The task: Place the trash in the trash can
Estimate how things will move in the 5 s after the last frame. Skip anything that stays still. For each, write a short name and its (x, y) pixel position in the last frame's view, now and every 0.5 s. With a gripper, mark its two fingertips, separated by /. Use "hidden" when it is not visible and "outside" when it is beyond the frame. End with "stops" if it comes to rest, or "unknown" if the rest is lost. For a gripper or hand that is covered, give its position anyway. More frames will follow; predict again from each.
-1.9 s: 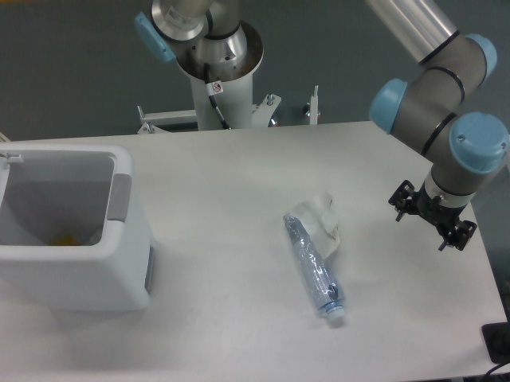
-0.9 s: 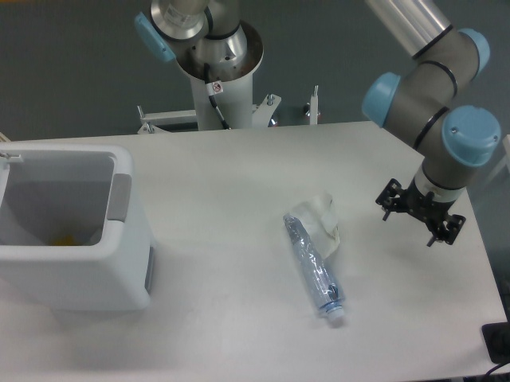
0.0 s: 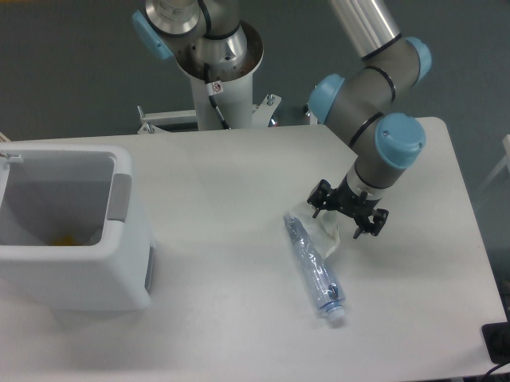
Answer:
crumpled white wrapper: (320, 224) (321, 225) (325, 222) (305, 229) (247, 220) (136, 203) (79, 218) (79, 230) stops
gripper: (354, 236)/(316, 217) (339, 223)/(326, 217) (342, 217)/(342, 217) (346, 220)/(346, 220) (270, 222)/(270, 222) (174, 199)/(174, 199) (79, 196)/(33, 171) (86, 197)/(29, 165) (208, 233)/(148, 216) (276, 267)/(224, 263) (307, 290)/(260, 295)

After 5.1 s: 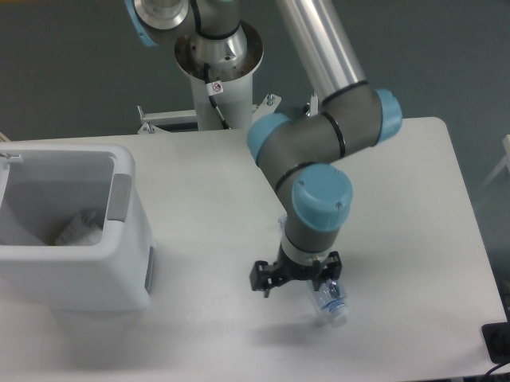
clear plastic bottle: (314, 264) (314, 264) (313, 264) (312, 265) (311, 274) (285, 279) (254, 283) (208, 261) (132, 234) (41, 205) (29, 201)
gripper: (311, 289)/(265, 295) (355, 277)/(311, 288) (353, 284)/(311, 295) (344, 290)/(309, 299) (330, 301)/(314, 305) (305, 304)/(286, 306) (273, 306)/(251, 302) (233, 288)/(209, 276) (136, 229)/(109, 207) (44, 224)/(22, 201) (27, 224)/(3, 191)

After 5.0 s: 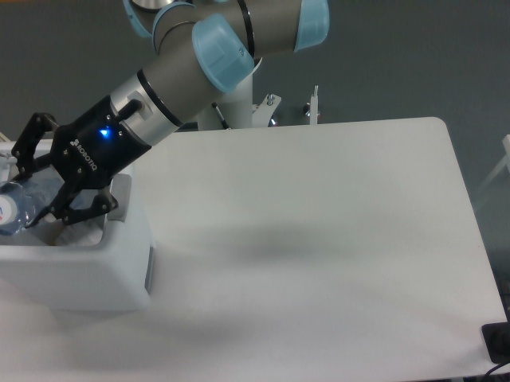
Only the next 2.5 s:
clear plastic bottle: (29, 201) (50, 223) (40, 242) stops
gripper: (27, 224)/(3, 191) (55, 234)/(11, 177) (277, 266)/(226, 228) (383, 265)/(331, 251) (378, 271)/(335, 247) (371, 271)/(334, 241)

